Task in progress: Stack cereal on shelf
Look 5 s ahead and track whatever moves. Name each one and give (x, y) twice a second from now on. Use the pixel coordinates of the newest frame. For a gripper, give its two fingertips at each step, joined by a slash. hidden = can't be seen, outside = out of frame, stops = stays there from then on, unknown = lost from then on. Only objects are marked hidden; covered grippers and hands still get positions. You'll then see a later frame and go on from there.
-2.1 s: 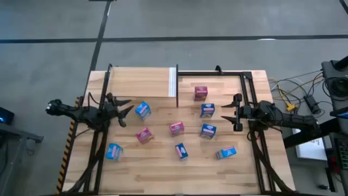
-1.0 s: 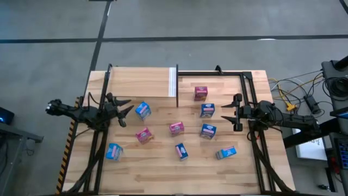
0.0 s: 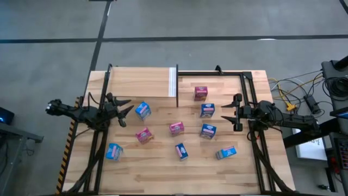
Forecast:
robot's left gripper: (131, 101)/(134, 105) (131, 101)/(134, 105) (131, 101)/(134, 105) (131, 101)/(134, 105) (131, 101)/(134, 105) (122, 91)/(123, 95) (113, 85)/(115, 89) (112, 85)/(113, 88) (115, 86)/(116, 90) stops
robot's right gripper: (218, 118)/(218, 109) (218, 118)/(218, 109) (218, 118)/(218, 109) (218, 117)/(218, 109) (218, 117)/(218, 109) (220, 113)/(220, 105) (211, 105)/(212, 98) (204, 100)/(206, 93) (201, 98)/(202, 91) (197, 97)/(198, 90) (199, 98)/(199, 91)

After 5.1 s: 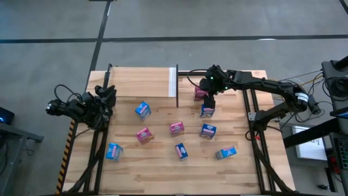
dark blue cereal box: (207, 111) (207, 111) (207, 111) (207, 111) (207, 110) (207, 110) (201, 105) (192, 97) (171, 85) (161, 77) (164, 76)
robot's right gripper: (199, 98)/(199, 91) (200, 100)/(201, 91) (207, 111)/(208, 103) (208, 112)/(209, 104) (207, 111)/(208, 104) (206, 112)/(206, 107) (204, 111)/(205, 107) (194, 97)/(195, 92) (174, 86)/(175, 81) (164, 78)/(165, 72) (164, 78)/(165, 71)

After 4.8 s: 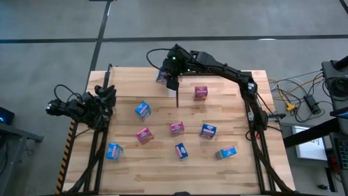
dark blue cereal box: (164, 76) (165, 77) (166, 77) (164, 76) (162, 76) (161, 75) (161, 73) (161, 71) (162, 69) stops
robot's right gripper: (164, 77)/(166, 71) (163, 77)/(165, 68) (171, 74)/(172, 69) (173, 80)/(173, 80) (168, 76)/(168, 76) (166, 86)/(166, 86) (160, 83)/(160, 82) (163, 76)/(163, 76) (161, 75)/(161, 75) (161, 73)/(161, 73) (158, 73)/(158, 73)

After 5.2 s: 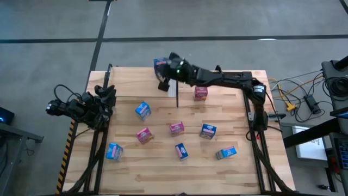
robot's right gripper: (157, 67)/(157, 67) (168, 51)/(168, 51) (168, 59)/(168, 59) (166, 62)/(166, 62) (168, 61)/(168, 61) (157, 81)/(157, 81) (155, 84)/(155, 84) (152, 83)/(152, 83) (153, 79)/(153, 79) (153, 77)/(153, 77) (153, 76)/(153, 76)

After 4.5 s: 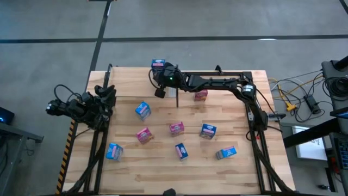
robot's left gripper: (114, 86)/(116, 90) (114, 86)/(116, 90) (115, 86)/(116, 90) (115, 86)/(116, 90) (115, 86)/(116, 90) (115, 86)/(116, 90) (115, 86)/(116, 90) (116, 87)/(118, 91) (128, 92)/(129, 96) (142, 99)/(144, 104) (155, 88)/(155, 88)
robot's right gripper: (153, 77)/(153, 77) (153, 76)/(153, 76) (154, 73)/(154, 73) (155, 72)/(155, 72) (156, 74)/(156, 74) (158, 73)/(158, 73) (159, 82)/(159, 82) (166, 97)/(166, 97) (172, 109)/(172, 109) (179, 110)/(179, 110) (185, 108)/(185, 108)

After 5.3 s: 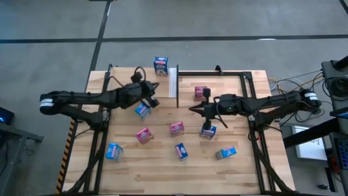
robot's left gripper: (160, 84)/(160, 84) (166, 81)/(166, 81) (165, 76)/(165, 76) (167, 73)/(167, 73) (166, 72)/(166, 72) (166, 71)/(166, 71) (166, 70)/(166, 70) (166, 69)/(166, 69) (166, 69)/(166, 69) (167, 72)/(167, 72) (158, 91)/(158, 91)

